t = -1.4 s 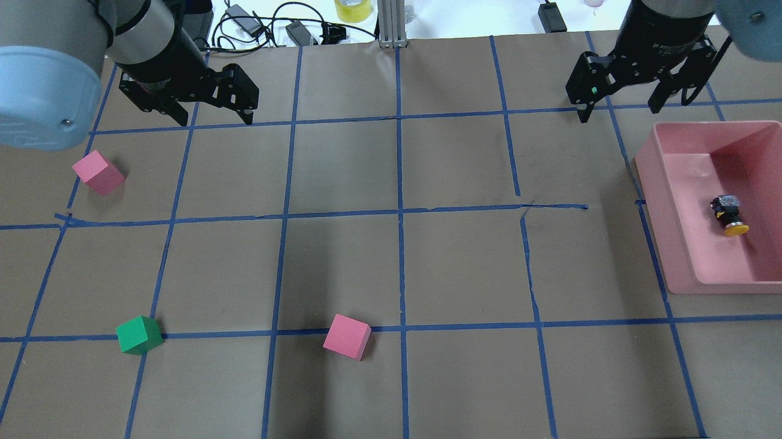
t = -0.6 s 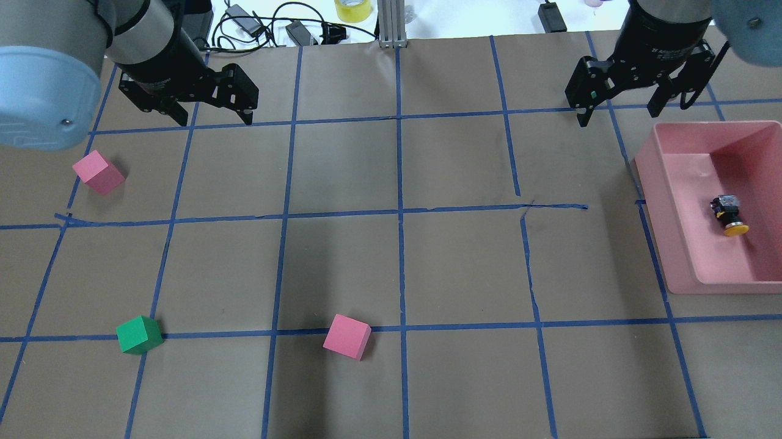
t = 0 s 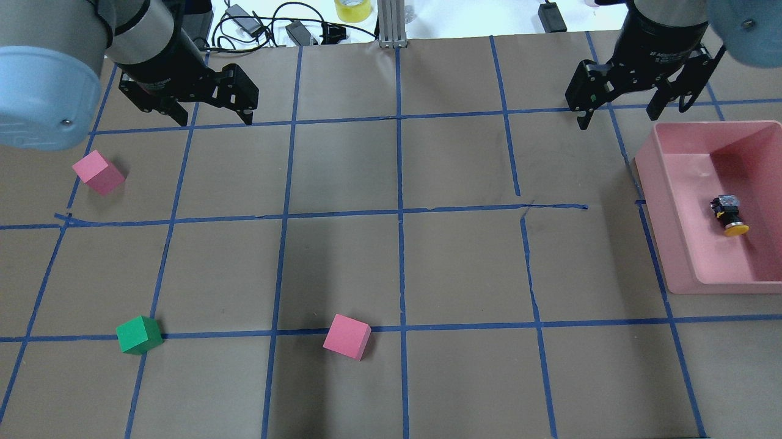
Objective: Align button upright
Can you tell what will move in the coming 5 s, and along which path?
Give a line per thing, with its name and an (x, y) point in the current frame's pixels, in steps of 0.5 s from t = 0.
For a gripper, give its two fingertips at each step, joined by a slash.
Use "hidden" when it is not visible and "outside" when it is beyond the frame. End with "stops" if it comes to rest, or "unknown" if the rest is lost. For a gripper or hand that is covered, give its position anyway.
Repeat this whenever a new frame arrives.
yellow-capped black push button: (729, 215) (729, 215) (729, 215) (729, 215) (729, 215) (729, 215) (729, 215) (729, 214) (726, 207) (729, 180) (671, 144)
robot's right gripper: (583, 125)/(647, 117) (604, 115)/(670, 108) (693, 97)/(761, 96) (724, 136)/outside (709, 184)/(763, 189) (700, 201)/(750, 204) (707, 215)/(755, 214) (701, 223)/(746, 222) (718, 219)/(735, 219) (726, 190)/(744, 191) (695, 153)/(714, 155)

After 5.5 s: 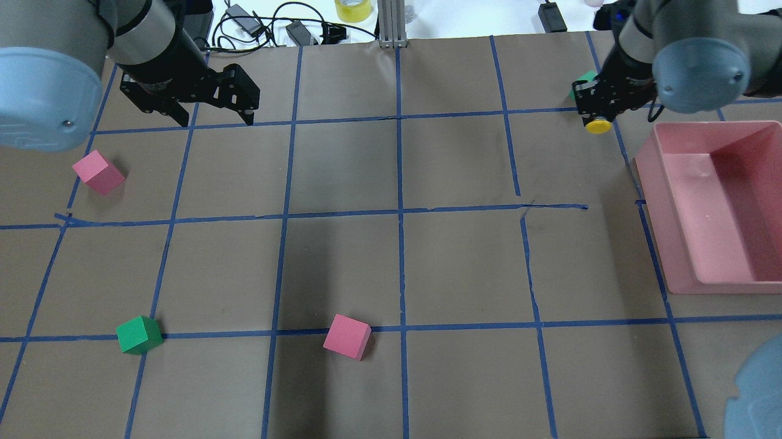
yellow-capped black push button: (596, 113) (512, 125) (439, 147) (394, 153) (384, 165) (387, 173) stops
robot's left gripper: (189, 122)/(249, 120) (189, 122)/(248, 120) (189, 122)/(248, 120) (188, 121)/(248, 119) (188, 121)/(248, 119) (188, 121)/(248, 119) (188, 121)/(248, 119) (201, 131)/(260, 130) (239, 150)/(294, 148) (295, 174)/(346, 169) (320, 191)/(368, 188)
robot's right gripper: (587, 122)/(605, 121) (502, 132)/(518, 129) (432, 157)/(447, 153) (388, 162)/(402, 158) (377, 174)/(391, 170) (377, 182)/(398, 176) (368, 160)/(409, 149) (442, 132)/(491, 124) (494, 146)/(552, 139) (523, 161)/(583, 146) (526, 139)/(586, 124)

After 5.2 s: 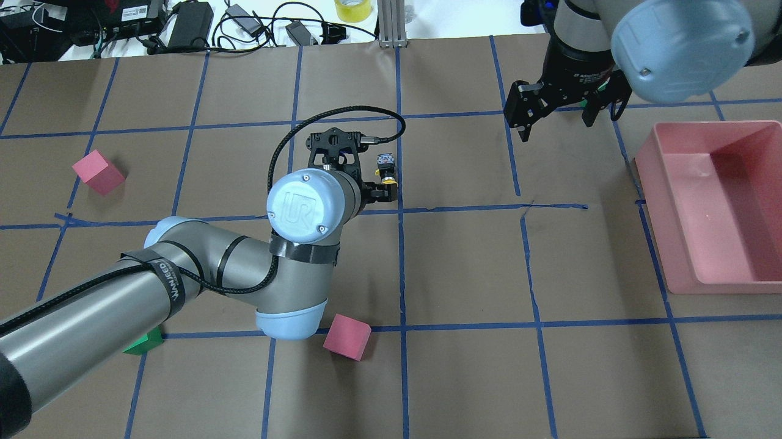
robot's left gripper: (334, 191)/(381, 190) (355, 192)/(399, 189) (355, 188)/(397, 183) (364, 191)/(403, 186) (369, 185)/(408, 182) (371, 185)/(408, 183) (379, 186)/(399, 185) (379, 169)/(397, 169) (380, 147)/(399, 147) (378, 152)/(397, 149) (390, 177)/(408, 169)

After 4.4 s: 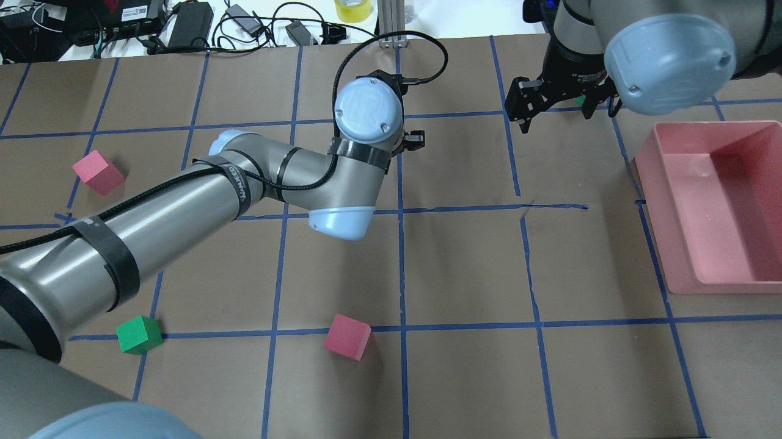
yellow-capped black push button: hidden hidden (400, 185) (401, 191) (401, 194) (403, 202) stops
robot's left gripper: (378, 149)/(397, 148) (388, 175)/(406, 167) (395, 191)/(412, 180) (396, 196)/(411, 185) (393, 197)/(409, 185) (399, 209)/(414, 195) (388, 201)/(417, 173) (346, 154)/(388, 124) (279, 144)/(334, 129) (209, 124)/(265, 121) (191, 147)/(250, 144)
robot's right gripper: (524, 128)/(582, 115) (523, 129)/(580, 116) (524, 125)/(582, 113) (517, 131)/(575, 122) (516, 137)/(573, 128) stops

